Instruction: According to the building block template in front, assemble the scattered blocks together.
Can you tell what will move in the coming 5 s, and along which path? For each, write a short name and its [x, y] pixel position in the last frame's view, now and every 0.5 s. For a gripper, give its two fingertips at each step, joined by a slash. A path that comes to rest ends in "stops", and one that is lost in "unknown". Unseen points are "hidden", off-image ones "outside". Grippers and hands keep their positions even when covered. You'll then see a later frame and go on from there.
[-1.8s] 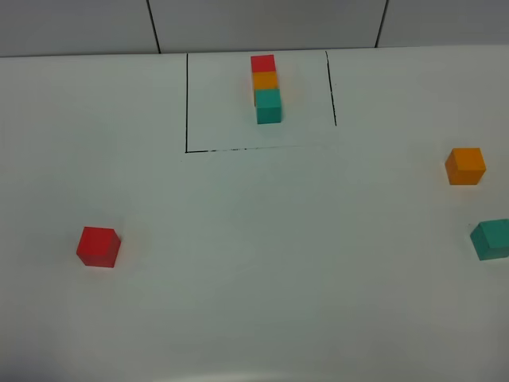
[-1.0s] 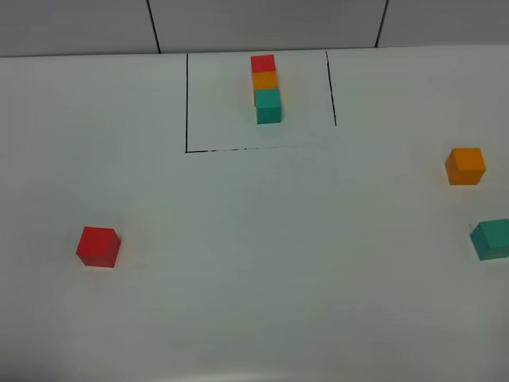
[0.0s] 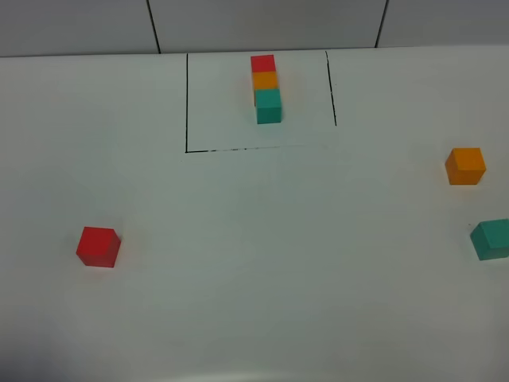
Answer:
red cube: [99, 247] [99, 247] [99, 247] [99, 247] [99, 247] [99, 247] [122, 232] [165, 206] [208, 181] [255, 175] [267, 179]
left gripper: outside outside [52, 230]/[0, 233] [78, 229]/[2, 230] [105, 239]/[25, 237] [118, 253]/[59, 250] [139, 243]/[100, 237] [181, 220]/[150, 205] [223, 197]/[200, 173] [260, 197]/[253, 167] [269, 202]/[266, 170]

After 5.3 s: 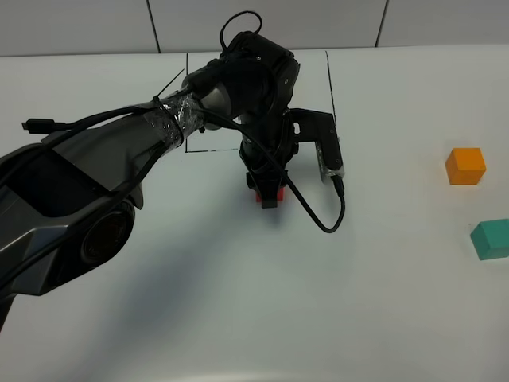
left gripper: [270, 206]/[268, 172] [271, 198]/[267, 161] [282, 146]/[270, 132] [224, 88]/[192, 60] [140, 49]/[68, 34] [92, 95]/[40, 88] [44, 141]/[13, 141] [19, 169]/[0, 175] outside outside outside

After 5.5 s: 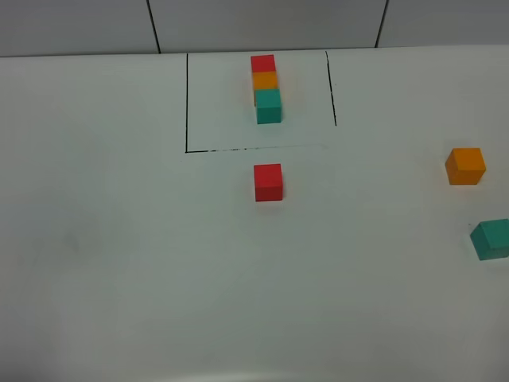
orange cube: [465, 166] [465, 166] [465, 166] [465, 166] [465, 166] [465, 166] [464, 166] [412, 176] [334, 186] [307, 183] [302, 183]
right gripper: outside outside outside outside [433, 163]/[507, 155] [431, 174]/[500, 163] [437, 178]/[483, 166] [411, 189]/[426, 168] [344, 199]/[346, 172] [319, 194]/[318, 167] [313, 194]/[312, 168]

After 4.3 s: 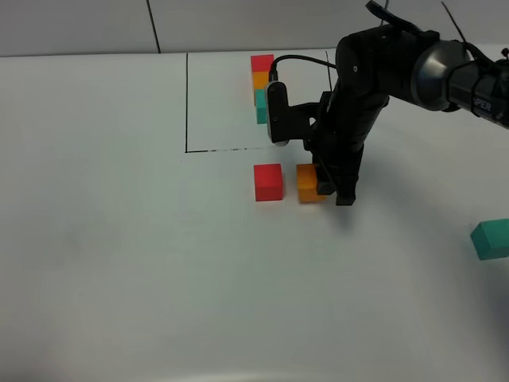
orange cube: [311, 183] [303, 184] [300, 183] [298, 181] stops
right gripper: [323, 193]/[321, 167] [315, 194]/[313, 168] [312, 194]/[310, 167] [309, 193]/[308, 167] [307, 193]/[306, 166] [306, 199]/[306, 161] [322, 186]/[325, 150] [416, 210]/[439, 183] [478, 237]/[507, 221] [474, 251]/[507, 231] [477, 249]/[500, 229]

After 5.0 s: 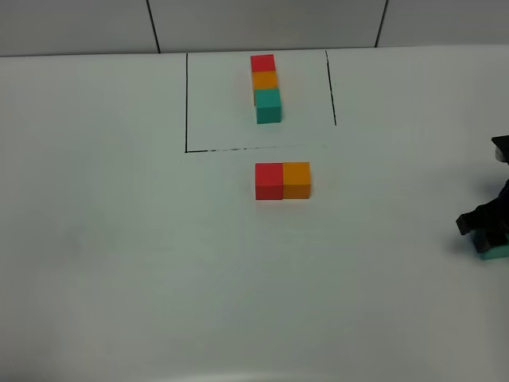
teal cube: [492, 240] [437, 203] [383, 174] [353, 177] [336, 182] [329, 181] [321, 181] stops
right gripper: [480, 251]/[505, 232] [433, 217]/[446, 193] [386, 190]/[389, 162] [358, 191]/[357, 164] [341, 195]/[340, 168] [334, 194]/[332, 167] [326, 194]/[324, 167] [324, 195]/[322, 167] [324, 198]/[324, 161] [354, 177]/[355, 148] [398, 209]/[390, 185]

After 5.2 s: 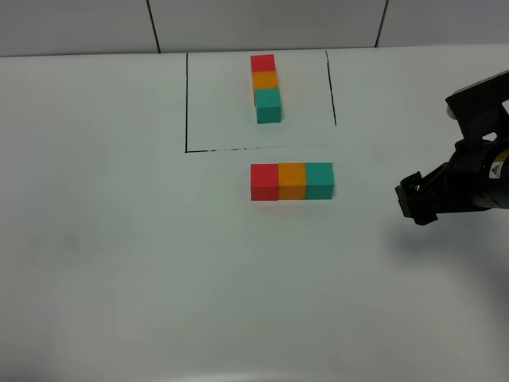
red cube: [265, 181] [265, 181] [265, 181] [265, 181] hidden hidden hidden hidden [285, 169] stops
orange cube: [292, 181] [292, 181] [292, 181] [292, 181] [294, 178] [297, 174] [295, 176] [289, 187] [289, 191] stops
teal cube: [320, 181] [320, 181] [320, 181] [320, 181] [313, 185] [304, 191] [296, 200] [291, 210] [292, 215] stops
right gripper: [420, 224]/[407, 204] [397, 208]/[388, 179] [313, 196]/[315, 154] [301, 212]/[304, 161] [292, 205]/[306, 170] [285, 192]/[311, 178] [278, 190]/[312, 188] [269, 201]/[308, 197] [257, 206]/[319, 197] [282, 187]/[353, 178] [317, 164]/[391, 154]

